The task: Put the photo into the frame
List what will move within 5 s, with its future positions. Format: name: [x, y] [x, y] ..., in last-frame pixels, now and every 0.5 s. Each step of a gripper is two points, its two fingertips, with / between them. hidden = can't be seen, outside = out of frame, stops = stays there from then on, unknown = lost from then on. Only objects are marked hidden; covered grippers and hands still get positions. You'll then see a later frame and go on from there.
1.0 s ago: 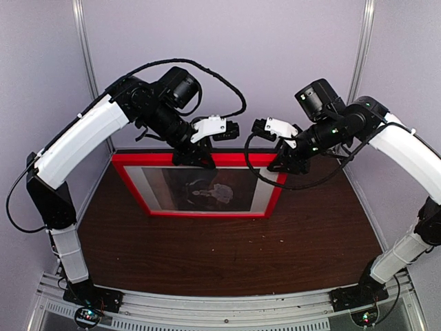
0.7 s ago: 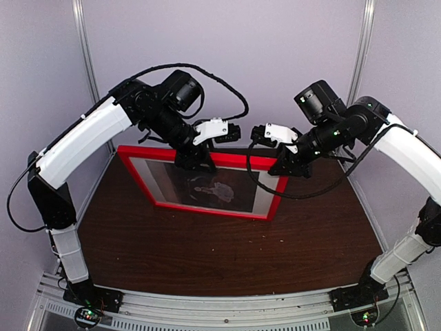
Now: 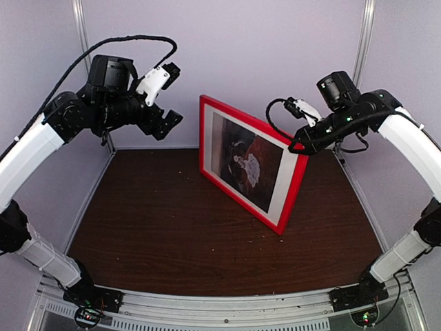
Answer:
red picture frame with photo: [246, 163] [257, 164] [254, 178] [252, 193] [252, 193] [252, 193] [252, 193] [251, 197] [243, 205] [237, 208] [237, 208]
robot's left gripper: [158, 97]/[182, 120] [162, 148]/[187, 166] [169, 169]/[194, 183] [170, 174]/[195, 188] [179, 187]/[202, 200] [186, 194]/[208, 203] [186, 194]/[208, 204] [179, 203]/[201, 213] [169, 200]/[192, 209] [154, 187]/[179, 193] [123, 176]/[149, 179]
robot's right gripper: [291, 149]/[295, 147] [295, 152]/[300, 154] [296, 185]/[301, 190] [298, 207]/[304, 214] [295, 202]/[308, 209] [286, 197]/[300, 200] [291, 200]/[302, 201] [292, 197]/[296, 197] [282, 201]/[286, 201] [280, 198]/[294, 201] [310, 169]/[335, 169]

